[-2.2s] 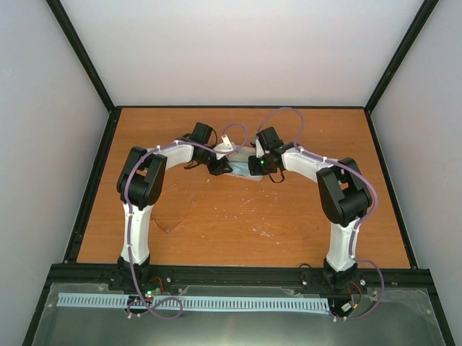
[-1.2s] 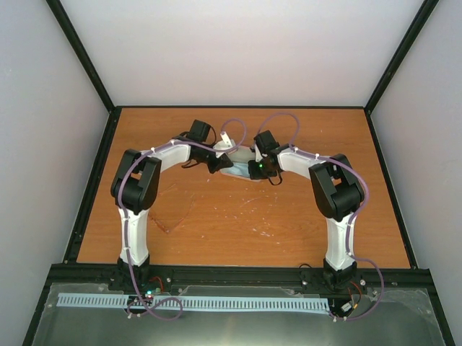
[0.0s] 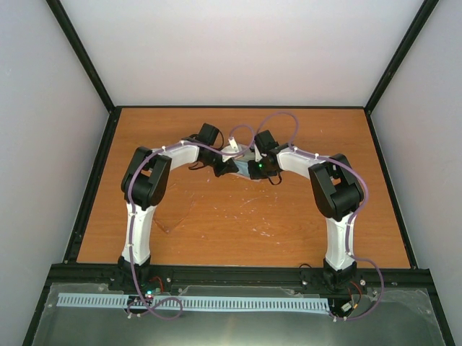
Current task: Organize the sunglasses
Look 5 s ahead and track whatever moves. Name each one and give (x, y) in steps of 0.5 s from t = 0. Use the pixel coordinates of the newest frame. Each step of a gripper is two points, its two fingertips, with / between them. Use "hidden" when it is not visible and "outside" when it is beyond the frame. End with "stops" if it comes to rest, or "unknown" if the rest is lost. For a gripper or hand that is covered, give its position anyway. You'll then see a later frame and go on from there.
robot's left gripper: (237, 170)/(237, 170) (238, 166)/(238, 166) (234, 162)/(234, 162) (232, 155)/(233, 157) (226, 158)/(228, 161) (220, 151)/(221, 153) (221, 155)/(221, 156) (213, 159)/(213, 159) (161, 171)/(165, 177) (141, 185)/(144, 197) (150, 195)/(144, 210)
robot's right gripper: (253, 175)/(254, 175) (253, 175)/(254, 175) (253, 175)/(254, 175) (252, 176)/(254, 175) (252, 175)/(255, 175) (259, 171)/(264, 170) (257, 158)/(265, 157) (280, 162)/(283, 162) (236, 171)/(246, 167) (229, 179)/(239, 175) (225, 184)/(234, 178)

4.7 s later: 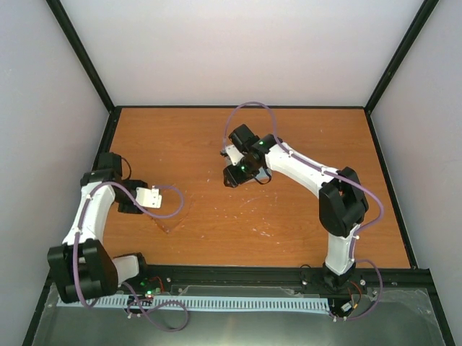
pink translucent sunglasses: (167, 209) (167, 209) (167, 209) (167, 209) (167, 208) (167, 204) (186, 170) (195, 136) (205, 141) (209, 146) (212, 148)
robot's left gripper: (148, 194)/(145, 209) (150, 196)/(143, 210) (155, 211)/(146, 224) (160, 213)/(151, 225) (157, 214)/(152, 220) (156, 216)/(154, 219) (179, 185)/(179, 186) (200, 143)/(200, 144) (212, 144)/(212, 145) (217, 149)/(217, 150) (220, 149)/(220, 150)
robot's right gripper: (225, 184)/(235, 179) (225, 184)/(234, 179) (226, 187)/(236, 182) (227, 187)/(237, 182) (228, 186)/(238, 182) (229, 188)/(239, 183) (242, 163)/(253, 161) (260, 120)/(266, 126) (236, 135)/(238, 144) (220, 142)/(222, 148) (218, 148)/(219, 154)

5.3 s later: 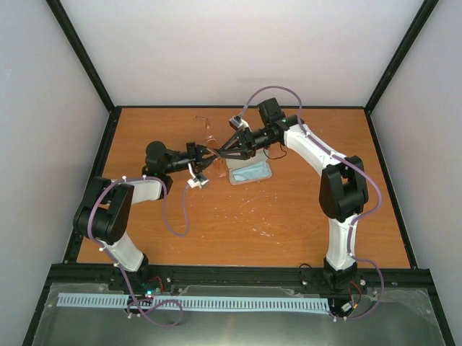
pink translucent sunglasses: (214, 149) (212, 141) (213, 141) (214, 140) (215, 136) (216, 133) (224, 145) (224, 146) (222, 139) (224, 137) (229, 135)
robot's left gripper: (221, 151)/(221, 152) (220, 141)/(220, 142) (222, 142)/(222, 143) (222, 143)/(222, 143) (221, 138)/(223, 146) (209, 122)/(213, 131) (195, 102)/(195, 102) (210, 107)/(210, 107) (227, 125)/(227, 125) (231, 133)/(231, 133) (206, 85)/(206, 86)
robot's right gripper: (221, 152)/(222, 157) (231, 151)/(233, 158) (220, 152)/(222, 158) (217, 154)/(217, 156) (216, 154)/(216, 155) (220, 148)/(221, 148) (232, 161)/(232, 161) (230, 157)/(230, 157) (226, 150)/(226, 150) (226, 144)/(226, 144) (233, 143)/(233, 143)

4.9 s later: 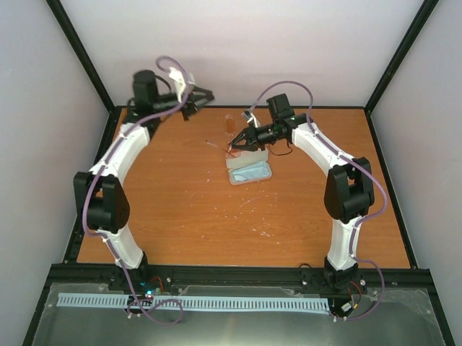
pink translucent sunglasses: (227, 138) (234, 125) (230, 129) (232, 138) (233, 151) (233, 164) (230, 163) (229, 161) (227, 162) (223, 147) (220, 141)
robot's left gripper: (213, 94)/(214, 98) (217, 140)/(217, 140) (228, 140)/(228, 140) (233, 133)/(233, 133) (229, 111)/(228, 128) (211, 133)/(210, 141) (215, 143)/(213, 151) (216, 143)/(215, 149) (212, 140)/(212, 144) (208, 142)/(206, 146) (211, 135)/(210, 138)
robot's right gripper: (231, 146)/(231, 146) (236, 130)/(236, 130) (232, 139)/(232, 139) (231, 148)/(232, 148) (233, 162)/(233, 162) (238, 176)/(238, 176) (233, 171)/(233, 171) (232, 171)/(232, 171) (231, 173)/(231, 173) (225, 157)/(225, 157) (222, 152)/(222, 152)

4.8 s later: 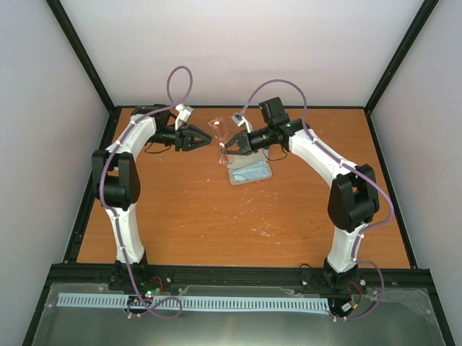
robot's left gripper: (211, 139)/(210, 142) (213, 135)/(212, 137) (214, 135)/(214, 135) stops
robot's right gripper: (222, 151)/(222, 151) (219, 155)/(219, 155) (218, 155)/(219, 155) (217, 155)/(221, 155) (234, 143)/(239, 144) (223, 154)/(223, 154) (217, 156)/(217, 156) (216, 152)/(217, 152) (226, 141)/(228, 141) (236, 146)/(238, 146) (229, 152)/(231, 152)

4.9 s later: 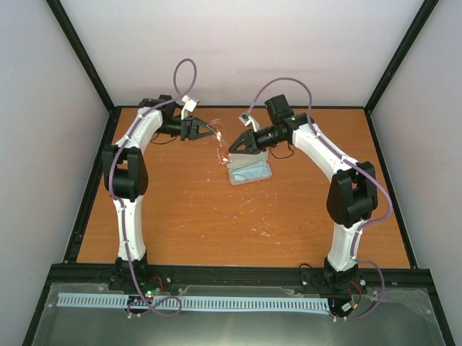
pink translucent sunglasses: (221, 142) (220, 142) (220, 141) (217, 142) (235, 145) (230, 145) (224, 145) (227, 141) (229, 151) (228, 141) (226, 130)
robot's left gripper: (216, 132)/(216, 132) (216, 131)/(216, 131) (216, 131)/(216, 132) (217, 130)/(214, 133) (214, 126)/(211, 131) (210, 118)/(210, 119) (230, 118)/(230, 119) (239, 132)/(238, 132) (223, 112)/(223, 114) (217, 116)/(217, 116) (226, 134)/(226, 135)
robot's right gripper: (230, 151)/(232, 151) (228, 153)/(231, 153) (227, 152)/(228, 152) (225, 153)/(225, 153) (245, 159)/(246, 159) (243, 156)/(243, 156) (234, 157)/(234, 157) (233, 154)/(233, 154) (237, 162)/(237, 162) (234, 145)/(234, 145) (230, 143)/(230, 143)

